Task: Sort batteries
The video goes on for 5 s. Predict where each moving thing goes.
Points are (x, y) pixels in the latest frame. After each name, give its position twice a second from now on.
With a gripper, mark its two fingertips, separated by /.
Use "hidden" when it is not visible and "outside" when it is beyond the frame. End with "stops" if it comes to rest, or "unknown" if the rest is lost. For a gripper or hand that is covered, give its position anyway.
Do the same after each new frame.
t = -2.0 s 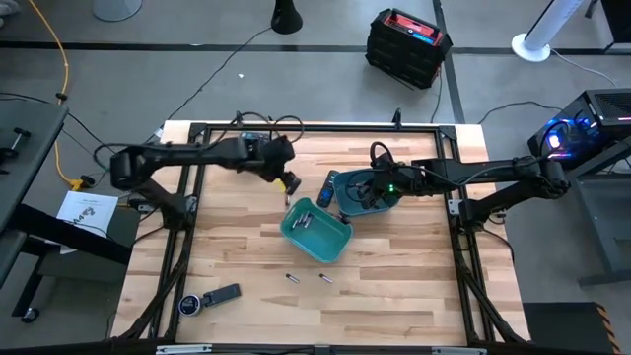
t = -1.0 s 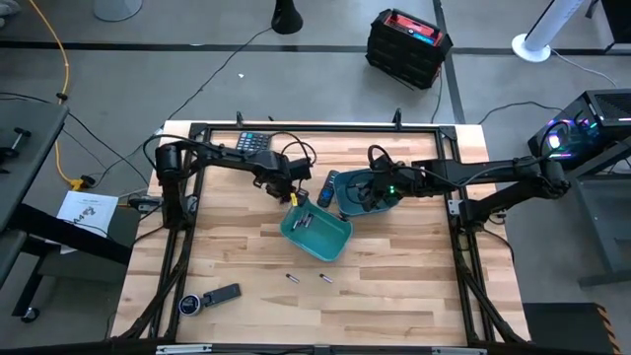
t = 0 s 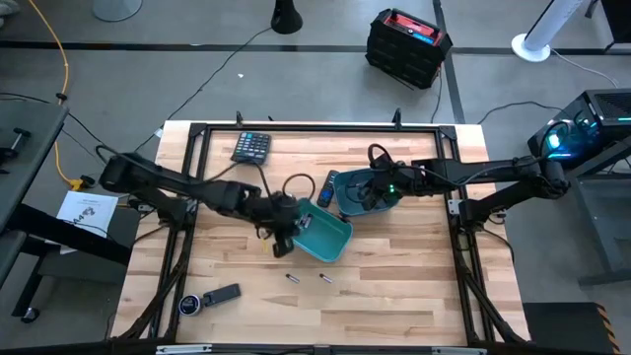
green plastic bin: (317, 230) (317, 230) (317, 230) (317, 229) (319, 228) (319, 228) (319, 228) (320, 227) (321, 226) (324, 223) (327, 221)
silver battery: (303, 218) (303, 218) (303, 218) (304, 217) (307, 215) hidden (308, 215) (308, 214) (309, 213) (312, 209) (315, 207)
silver battery with black end: (292, 278) (292, 278) hidden hidden (287, 262) (303, 266) (308, 267) hidden hidden hidden hidden
robot's left gripper: (297, 228)/(298, 232) (289, 235)/(289, 248) (294, 265)/(286, 277) (296, 275)/(290, 286) (281, 262)/(281, 263) (315, 224)/(315, 224) (298, 239)/(295, 249) (303, 266)/(297, 280) (316, 273)/(314, 287) (310, 262)/(306, 275) (297, 275)/(297, 276)
robot's right gripper: (360, 187)/(368, 181) (359, 186)/(368, 180) (360, 187)/(368, 181) (363, 190)/(371, 184) (363, 191)/(371, 184) (363, 191)/(371, 185) (360, 214)/(367, 206) (363, 277)/(368, 268) (375, 289)/(379, 277) (377, 292)/(381, 279) (372, 288)/(377, 278)

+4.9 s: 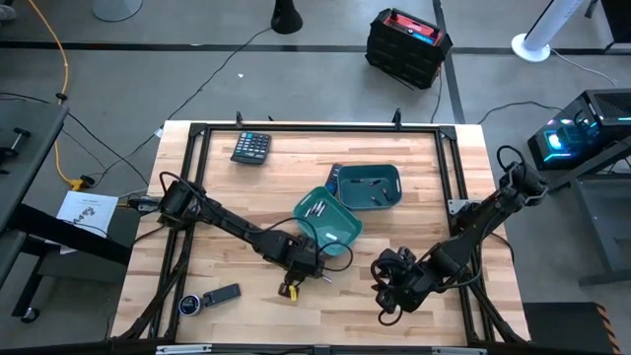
silver battery with black end: (325, 278) (325, 278) (325, 278) (325, 278) hidden hidden hidden (326, 234) (326, 234) (326, 235) (319, 236)
robot's left gripper: (303, 274)/(303, 276) (310, 264)/(310, 265) (327, 227)/(326, 237) (308, 221)/(309, 235) (296, 195)/(299, 208) (297, 208)/(299, 222) (276, 201)/(277, 216) (272, 203)/(275, 216) (280, 227)/(283, 238) (264, 225)/(270, 232) (255, 222)/(260, 228)
robot's right gripper: (373, 288)/(378, 277) (363, 285)/(369, 275) (350, 277)/(355, 267) (328, 288)/(331, 279) (325, 279)/(327, 271) (326, 283)/(329, 275) (326, 262)/(326, 261) (332, 227)/(337, 220) (373, 214)/(379, 206) (362, 221)/(362, 221) (314, 228)/(314, 228)

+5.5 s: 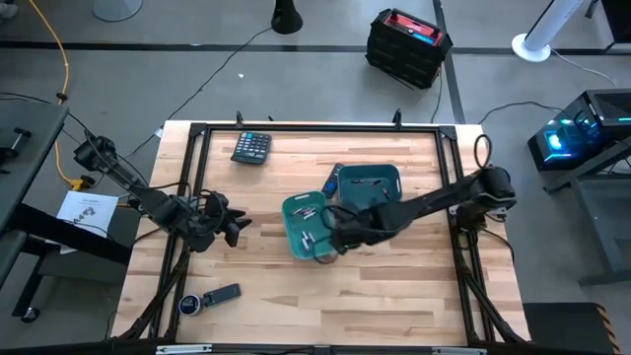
green plastic bin: (309, 225) (299, 222) (292, 220) stops
silver battery: (307, 210) (299, 208) (294, 206) stops
silver battery with black end: (306, 242) (293, 241) (281, 240) stops
silver battery with black end: (311, 239) (296, 236) (283, 235) stops
robot's left gripper: (246, 214)/(251, 221) (251, 216)/(256, 222) (249, 215)/(255, 222) (249, 214)/(255, 222) (250, 217)/(255, 223) (250, 216)/(256, 222) (250, 207)/(255, 214) (248, 197)/(254, 205) stops
robot's right gripper: (344, 221)/(344, 221) (331, 235)/(331, 235) (335, 219)/(335, 219) (341, 232)/(348, 228) (337, 229)/(347, 220) (347, 232)/(353, 226) (352, 227)/(352, 227) (355, 197)/(361, 194) (349, 235)/(354, 225) (344, 220)/(350, 211) (341, 216)/(345, 207)

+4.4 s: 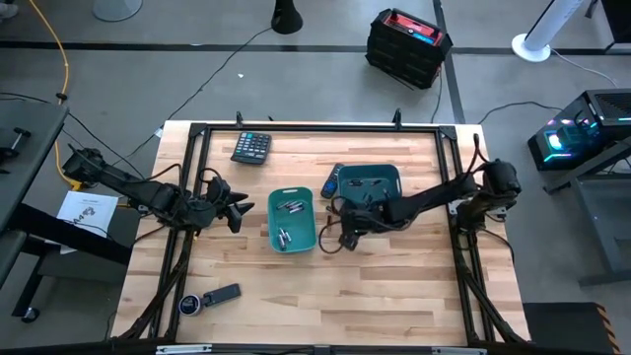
robot's right gripper: (342, 227)/(348, 217) (341, 214)/(346, 204) (344, 220)/(348, 211) (348, 229)/(349, 228) (361, 184)/(365, 180) (335, 213)/(342, 204) (333, 215)/(341, 207) (333, 222)/(338, 216) (349, 197)/(350, 197) (364, 179)/(371, 175) (327, 229)/(334, 220)

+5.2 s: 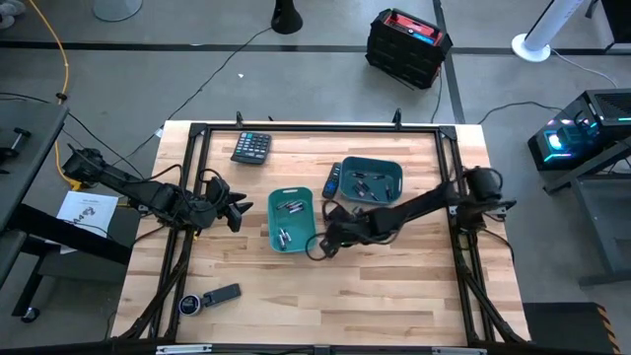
dark blue plastic bin: (371, 180) (371, 180) (371, 180) (371, 180) (371, 180) (371, 180) (370, 181) (366, 184) (355, 191) stops
black and copper battery: (363, 186) (363, 186) (363, 186) hidden (361, 187) (361, 187) (360, 188) (358, 189) (348, 196) (334, 200) (334, 200)
black and copper battery: (326, 224) hidden hidden hidden (385, 186) (385, 186) (385, 187) (381, 191) (370, 202) (364, 209) (364, 209)
robot's left gripper: (247, 197)/(253, 204) (247, 197)/(253, 204) (246, 197)/(252, 204) (254, 199)/(258, 208) (239, 186)/(244, 192) (246, 206)/(246, 206) (252, 208)/(252, 208) (261, 203)/(261, 203) (269, 198)/(269, 198) stops
robot's right gripper: (325, 235)/(333, 227) (332, 227)/(334, 225) (363, 180)/(364, 179) (380, 178)/(390, 173) (421, 184)/(422, 184) (404, 185)/(404, 185) (404, 158)/(404, 158) (390, 162)/(390, 162) (382, 176)/(382, 176) (378, 157)/(378, 157) (341, 153)/(341, 153)

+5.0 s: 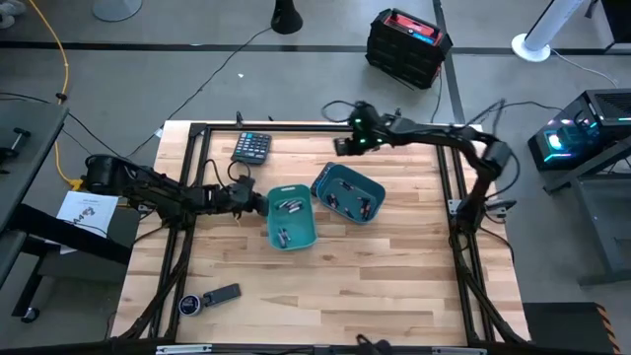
green plastic bin: (292, 217) (294, 219) (295, 222) (302, 233) (302, 235) (301, 235) (304, 230) (305, 228) (305, 228) (305, 228) (314, 222)
dark blue plastic bin: (351, 193) (354, 202) (360, 219) (360, 219) (359, 219) (355, 216) (358, 210) (359, 210) (359, 210) (358, 210) (357, 215)
silver battery: (294, 205) (295, 206) (295, 208) (299, 220) (306, 230) (304, 227) (306, 217) (306, 213) (306, 213) (306, 213) (313, 208)
silver battery with black end: (282, 239) (286, 242) (288, 245) (296, 257) (298, 259) (296, 257) (297, 251) (299, 248) (298, 249) (296, 249) (313, 240)
silver battery with black end: (286, 236) (290, 238) (292, 240) (299, 252) (301, 255) (300, 253) (302, 247) (306, 243) (308, 242) (309, 242) (317, 238)
black and copper battery: (334, 200) (337, 208) (344, 232) (344, 232) (343, 231) (337, 225) (343, 211) (350, 206) (350, 206) (349, 206) (359, 211)
black and copper battery: (364, 209) (366, 216) (380, 227) (378, 226) (376, 226) (369, 225) (360, 219) (356, 218) stops
robot's left gripper: (272, 200)/(272, 200) (272, 202)/(272, 202) (272, 191)/(272, 191) (276, 214)/(276, 214) (258, 241)/(258, 241) (271, 231)/(271, 231) (281, 213)/(281, 213) (278, 203)/(278, 203) (271, 213)/(271, 213) (275, 224)/(275, 224) (291, 222)/(291, 222)
robot's right gripper: (341, 153)/(341, 153) (337, 173)/(337, 173) (332, 192)/(332, 192) (380, 186)/(380, 186) (395, 226)/(395, 226) (380, 236)/(380, 236) (382, 247)/(382, 247) (388, 250)/(388, 250) (395, 197)/(395, 197) (387, 202)/(387, 202) (379, 223)/(379, 223)

